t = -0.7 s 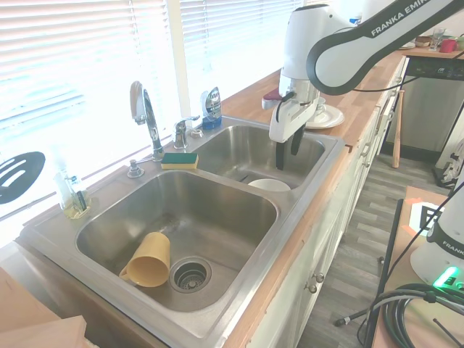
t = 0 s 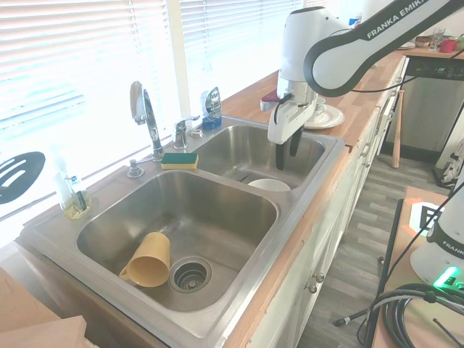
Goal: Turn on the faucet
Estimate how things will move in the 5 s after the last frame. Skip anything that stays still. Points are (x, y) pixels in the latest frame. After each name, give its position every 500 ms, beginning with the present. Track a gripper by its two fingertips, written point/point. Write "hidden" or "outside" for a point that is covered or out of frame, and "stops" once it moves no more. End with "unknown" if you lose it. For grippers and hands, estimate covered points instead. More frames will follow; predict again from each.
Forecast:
chrome faucet handle: (185, 123) (185, 123) (185, 123) (185, 123) (185, 123) (185, 123) (184, 122) (181, 119) (179, 117) stops
gripper: (294, 156)/(282, 170) (292, 159)/(285, 167) (290, 161)/(287, 164) (263, 155)/(263, 155) (229, 141)/(229, 141) (207, 130)/(207, 130) (202, 126)/(202, 126) (192, 122)/(192, 122) (180, 113)/(180, 113) (180, 112)/(180, 112) (208, 139)/(208, 139)

